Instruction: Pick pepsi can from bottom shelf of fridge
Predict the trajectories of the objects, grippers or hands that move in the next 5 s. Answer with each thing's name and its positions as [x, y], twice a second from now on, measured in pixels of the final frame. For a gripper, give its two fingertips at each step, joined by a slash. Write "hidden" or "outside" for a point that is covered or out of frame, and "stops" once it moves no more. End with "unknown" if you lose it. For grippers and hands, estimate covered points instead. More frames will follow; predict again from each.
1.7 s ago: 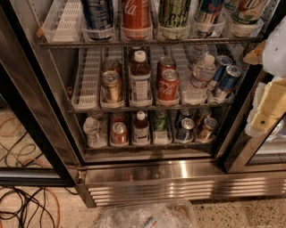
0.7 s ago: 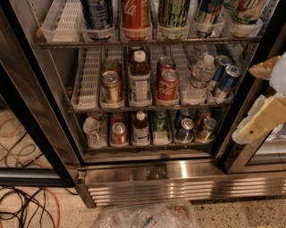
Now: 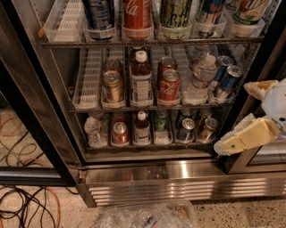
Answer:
robot gripper: [216, 149]/[244, 86] [211, 147]/[243, 85] [195, 156]/[234, 98] [182, 161]/[229, 113] [185, 154]/[236, 118] [184, 151]/[238, 117] [182, 156]/[238, 127] [172, 161]/[228, 135] [159, 156]/[214, 134] [155, 151]/[210, 137] [159, 151]/[213, 140]

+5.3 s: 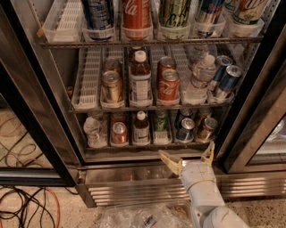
robot gripper: [160, 151]/[212, 142] [161, 156]/[211, 149] [161, 159]/[209, 154] [163, 159]/[209, 156] [165, 159]/[210, 155] [167, 154]/[211, 150] [167, 147]/[210, 142] [169, 145]/[206, 141] [177, 141]/[196, 138] [174, 142]/[200, 139] [171, 144]/[204, 139]

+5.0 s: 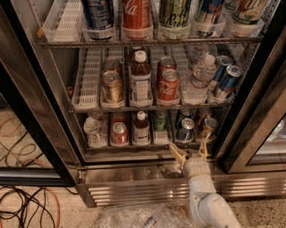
blue pepsi can: [185, 130] [185, 130] [185, 130] [185, 129] [185, 129] [185, 129] [185, 130] [188, 127] [193, 125] [196, 132] [191, 142]
robot gripper: [171, 144]/[204, 139] [173, 138]/[198, 134] [171, 134]/[197, 130] [171, 130]/[196, 127] [173, 126]/[194, 126] [174, 126]/[194, 125] [175, 126]/[194, 125] [177, 124]/[198, 122] [181, 124]/[205, 121] [184, 133]/[208, 126] [179, 146]/[202, 134]

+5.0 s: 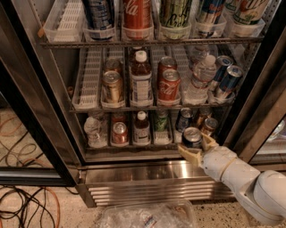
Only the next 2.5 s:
blue pepsi can: [191, 142] [178, 147] [169, 148] [169, 143] stops
robot gripper: [179, 146]/[202, 134] [165, 153]/[187, 136] [157, 155]/[177, 134] [155, 150]/[177, 128] stops

